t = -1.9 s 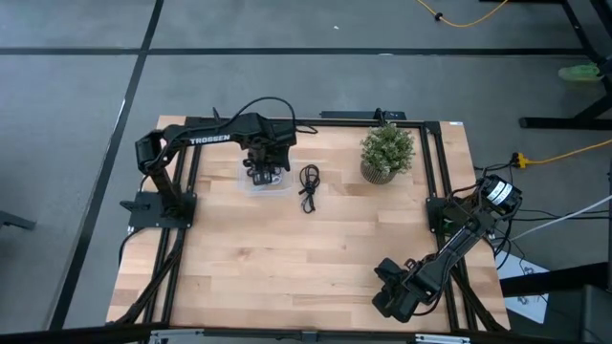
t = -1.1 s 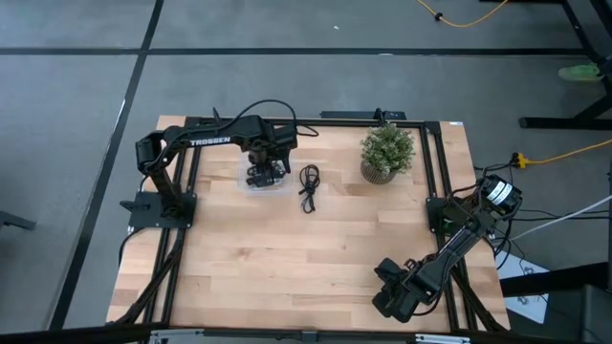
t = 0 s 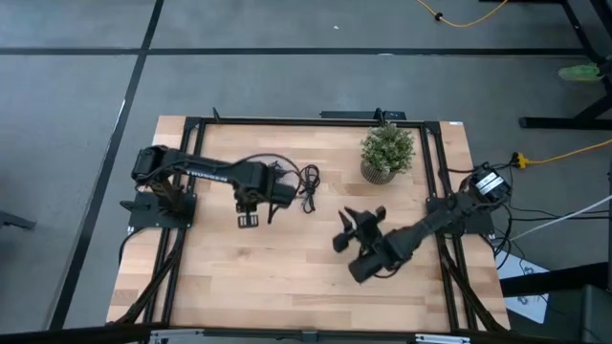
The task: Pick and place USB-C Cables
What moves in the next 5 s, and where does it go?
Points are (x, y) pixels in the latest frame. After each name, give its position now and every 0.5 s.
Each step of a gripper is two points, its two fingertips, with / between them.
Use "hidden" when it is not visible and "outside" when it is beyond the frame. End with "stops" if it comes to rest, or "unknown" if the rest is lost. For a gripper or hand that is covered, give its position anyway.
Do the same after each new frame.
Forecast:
black bundled USB-C cable: (309, 187) (309, 187) (309, 187) (309, 187) (309, 187) (308, 198) (304, 221) (298, 241) (300, 240) (305, 234) (308, 222)
robot's left gripper: (241, 195)/(241, 203) (240, 195)/(239, 203) (232, 173)/(235, 181) (243, 193)/(247, 200) (252, 203)/(255, 209) (252, 203)/(255, 210) (253, 204)/(256, 210) stops
robot's right gripper: (339, 213)/(345, 209) (329, 169)/(336, 166) (292, 174)/(295, 168) (304, 195)/(308, 191) (304, 188)/(309, 184) (304, 190)/(308, 186) (291, 245)/(292, 240) (305, 273)/(305, 267) (295, 277)/(295, 271) (308, 267)/(309, 261) (318, 253)/(319, 247)

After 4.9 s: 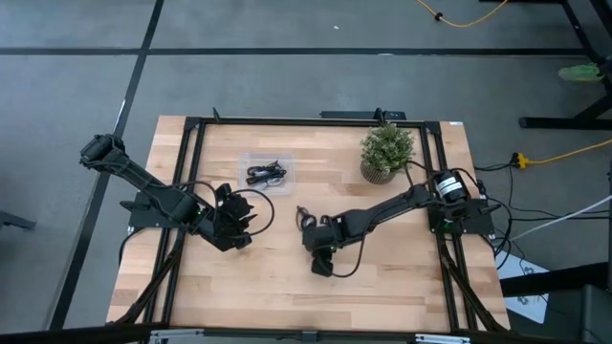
black bundled USB-C cable: (308, 225) (309, 214) (317, 212) (310, 223) (304, 234) (298, 243) (298, 243) (298, 243) (298, 243) (299, 235) (298, 199)
robot's left gripper: (255, 208)/(257, 215) (255, 208)/(258, 215) (255, 208)/(258, 215) (255, 208)/(258, 215) (262, 212)/(265, 219) (295, 231)/(296, 238) (293, 230)/(294, 236) (280, 234)/(280, 241) (281, 240)/(282, 246) (285, 243)/(285, 244) (283, 194)/(283, 194)
robot's right gripper: (314, 256)/(315, 250) (322, 236)/(323, 229) (325, 216)/(329, 210) (304, 221)/(306, 216) (299, 245)/(300, 240) (364, 248)/(366, 242) (382, 258)/(385, 252) (366, 257)/(370, 252) stops

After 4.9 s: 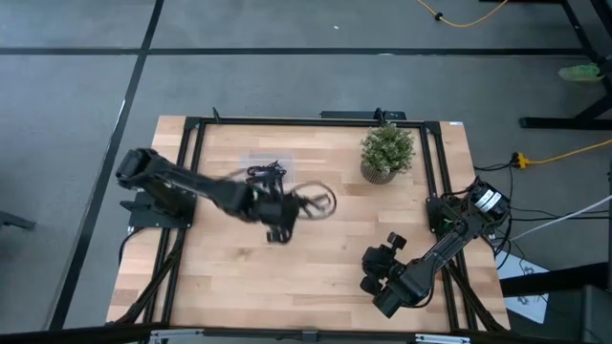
black bundled USB-C cable: (303, 204) (280, 182) (265, 171) (265, 173) stops
robot's left gripper: (291, 210)/(291, 210) (255, 168)/(255, 168) (254, 174)/(254, 176) (257, 180)/(258, 185) (252, 184)/(254, 188) (242, 203)/(244, 207) (233, 215)/(234, 220) (226, 194)/(227, 199) (220, 186)/(220, 191) (226, 196)/(225, 201) (233, 203)/(232, 208)
robot's right gripper: (368, 255)/(371, 249) (367, 255)/(371, 249) (368, 255)/(372, 250) (368, 255)/(372, 250) (369, 255)/(372, 249) (375, 261)/(377, 255) (370, 248)/(371, 241) (390, 230)/(390, 222) (396, 238)/(395, 230) (401, 246)/(398, 238) (406, 245)/(402, 238)

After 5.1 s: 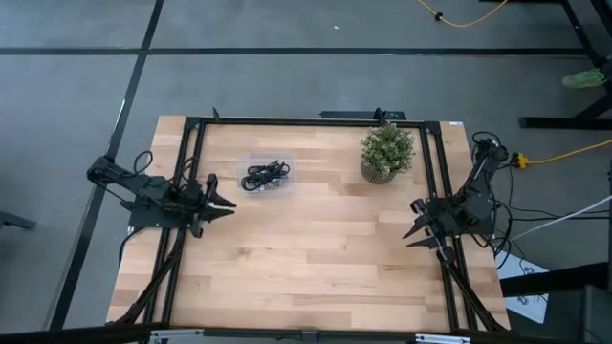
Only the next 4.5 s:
robot's left gripper: (235, 206)/(234, 211) (239, 201)/(238, 207) (241, 195)/(240, 200) stops
robot's right gripper: (407, 246)/(403, 238) (403, 234)/(400, 226) (398, 230)/(396, 222) (403, 232)/(399, 225) (388, 213)/(386, 206) stops

